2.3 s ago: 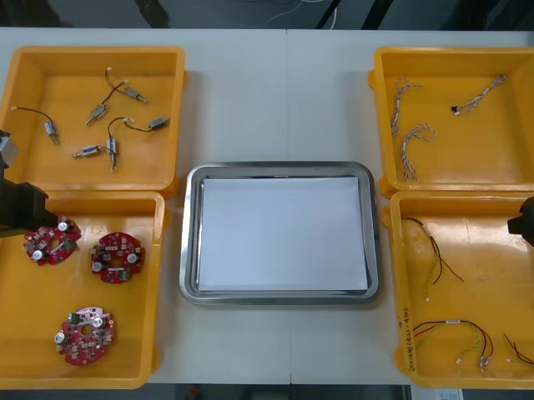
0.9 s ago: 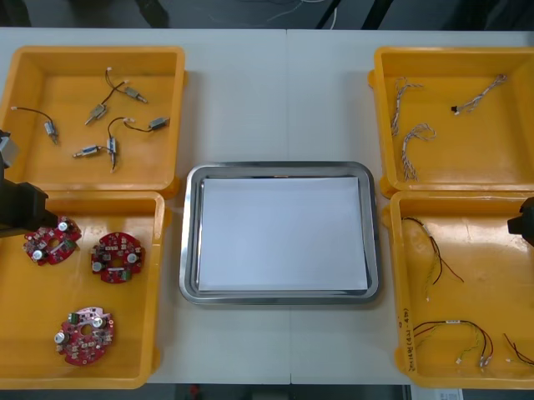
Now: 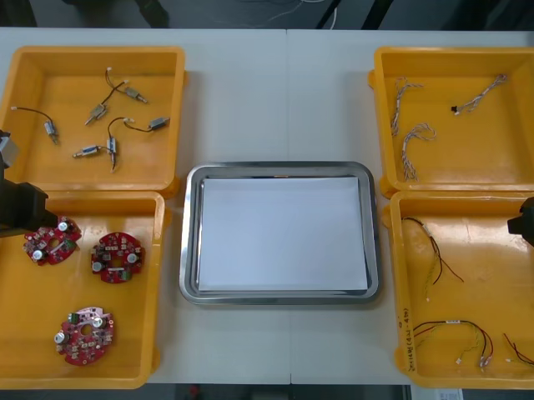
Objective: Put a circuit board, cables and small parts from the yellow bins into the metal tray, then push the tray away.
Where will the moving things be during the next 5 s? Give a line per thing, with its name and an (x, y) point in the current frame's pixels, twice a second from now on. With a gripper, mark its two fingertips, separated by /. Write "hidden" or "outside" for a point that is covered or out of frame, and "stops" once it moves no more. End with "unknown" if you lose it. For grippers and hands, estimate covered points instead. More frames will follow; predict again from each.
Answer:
robot's left gripper: (54, 224)/(24, 230) (54, 224)/(24, 230) (54, 224)/(24, 230) (54, 225)/(24, 230) (46, 234)/(16, 240) (55, 241)/(26, 246) (72, 260)/(44, 265) (78, 287)/(52, 291) (85, 309)/(59, 313) (84, 319)/(58, 322) (73, 320)/(69, 320)
robot's right gripper: (510, 228)/outside (510, 228)/outside (510, 228)/outside (510, 228)/outside (516, 230)/outside (526, 276)/outside (525, 271)/outside (531, 282)/outside outside outside (527, 305)/outside

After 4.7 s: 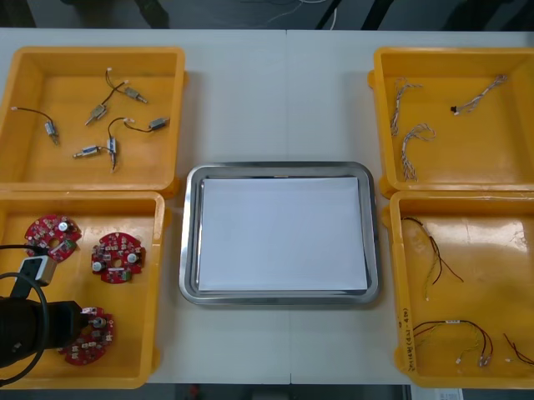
round red circuit board: (85, 336) (80, 337) (73, 334) (60, 313) (51, 285) (80, 263) (110, 240) (142, 235) (175, 241) (209, 247) (223, 251)
red, black and yellow cable: (521, 353) (521, 353) (521, 353) (521, 353) (521, 352) (522, 347) (523, 342) (518, 329) (507, 311) (497, 292) (492, 285)
robot's left gripper: (85, 319)/(58, 322) (73, 320)/(69, 320) (66, 320)/(61, 321) (54, 296)/(50, 296) (36, 268)/(31, 268) (45, 242)/(40, 242) (99, 219)/(94, 219) (139, 210)/(134, 210) (186, 217)/(181, 218) (207, 230)/(203, 231) (216, 240)/(212, 241)
robot's right gripper: outside (524, 308)/outside (522, 308)/outside (522, 306)/outside (519, 305)/outside (531, 316)/(532, 317) (529, 318)/(531, 319) (521, 297)/(522, 298) (495, 273)/(496, 274) (476, 275)/(477, 276) (467, 272)/(478, 280)

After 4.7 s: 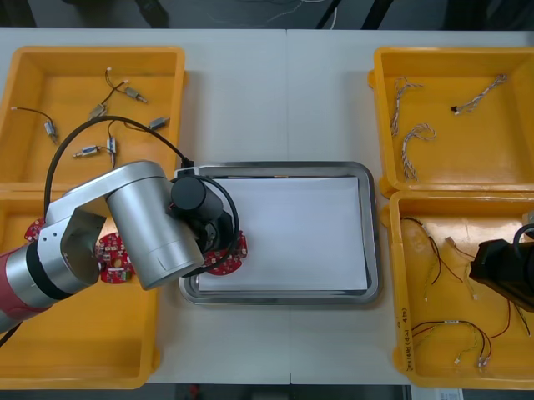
red, black and yellow cable: (492, 285) (491, 284) (491, 283) (490, 283) (489, 283) (489, 283) (489, 282) (489, 282) (488, 281) (492, 275) (511, 251)
robot's left gripper: (211, 235)/(207, 236) (218, 242)/(214, 243) (228, 237)/(202, 242) (223, 226)/(196, 235) (195, 203)/(167, 215) (141, 181)/(110, 189) (79, 158)/(46, 165) (34, 151)/(0, 159) (22, 150)/outside (35, 149)/(6, 148) (44, 143)/(16, 143)
robot's right gripper: (472, 276)/(473, 276) (460, 268)/(484, 284) (475, 263)/(500, 276) (506, 253)/outside (500, 262)/(520, 248) (479, 271)/(495, 253) (479, 274)/(495, 257) (473, 277)/(490, 260) (480, 269)/(484, 266) (482, 267)/(483, 267) (528, 258)/(528, 258)

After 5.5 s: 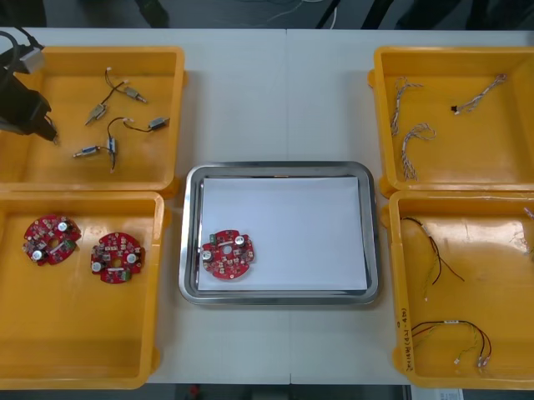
red, black and yellow cable: (530, 227) (504, 222) (458, 227) (403, 232) (363, 240) (325, 248) (323, 258) (320, 263) stops
small silver solenoid with wire: (90, 151) (90, 151) (90, 151) (90, 151) (89, 150) (87, 148) (83, 138) (86, 135) (90, 147) (101, 157) (124, 165)
robot's left gripper: (54, 140)/(28, 134) (75, 144)/(56, 134) (97, 152)/(78, 142) (101, 159)/(83, 149) (95, 154)/(89, 151) (94, 155)/(88, 151) (85, 143)/(79, 140) (89, 141)/(81, 138) (98, 155)/(89, 152) (100, 162)/(90, 161) (129, 171)/(119, 171)
robot's right gripper: outside (524, 212)/(524, 211) (456, 216)/(456, 215) (391, 218)/(391, 217) (338, 224)/(338, 223) (314, 230)/(314, 229) (319, 241)/(319, 241) (313, 253)/(313, 252) (309, 266)/(311, 244) (311, 265)/(313, 237) (312, 228)/(320, 198)

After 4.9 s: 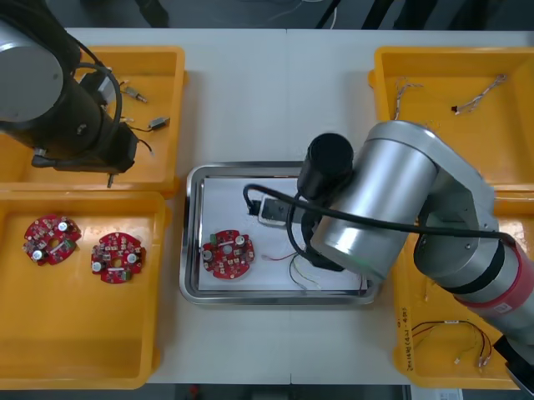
small silver solenoid with wire: (117, 162) (153, 177) (186, 191) (208, 197) (217, 200) stops
robot's left gripper: (122, 169)/(112, 169) (156, 186)/(146, 186) (193, 194)/(184, 195) (214, 195)/(205, 196) (222, 203)/(213, 204) (224, 206)/(214, 207) (233, 202)/(207, 206) (227, 197)/(199, 201) (202, 176)/(173, 183) (152, 145)/(122, 150) (120, 140)/(91, 142)
robot's right gripper: (320, 245)/(326, 216) (326, 175)/(340, 146) (378, 129)/(400, 104) (439, 90)/(468, 74) (475, 90)/(507, 81) (472, 98)/(503, 99) (463, 102)/(492, 107) (458, 94)/(485, 100) (459, 92)/(486, 100) (459, 94)/(484, 105) (450, 93)/(470, 111)

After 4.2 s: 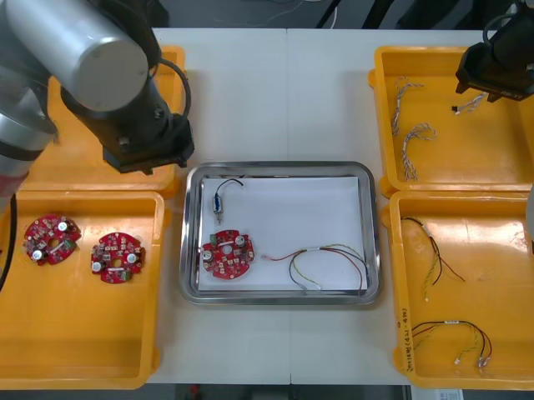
small silver solenoid with wire: hidden hidden hidden (112, 143) (112, 143) (112, 143) (112, 143) (113, 143) (111, 140) (108, 138) (101, 135)
white twisted cable: (414, 148) (414, 148) (414, 148) (414, 148) (413, 150) (412, 151) (417, 152) (444, 150) (453, 150) stops
robot's left gripper: (181, 164)/(152, 171) (137, 140)/(107, 147) (115, 140)/(87, 142) (110, 130)/(84, 135) (106, 129)/(81, 134) (122, 135)/(98, 140) (125, 146)/(101, 151) (119, 150)/(111, 152) (121, 151)/(113, 152) (116, 144)/(108, 145) (106, 142)/(97, 142)
robot's right gripper: (459, 94)/(486, 102) (457, 93)/(481, 107) (445, 96)/(464, 115) (433, 121)/(449, 140) (423, 124)/(437, 144) (423, 138)/(428, 144) (432, 139)/(432, 139) (472, 128)/(472, 128) (484, 122)/(484, 123) (477, 112)/(492, 132) (479, 124)/(500, 141)

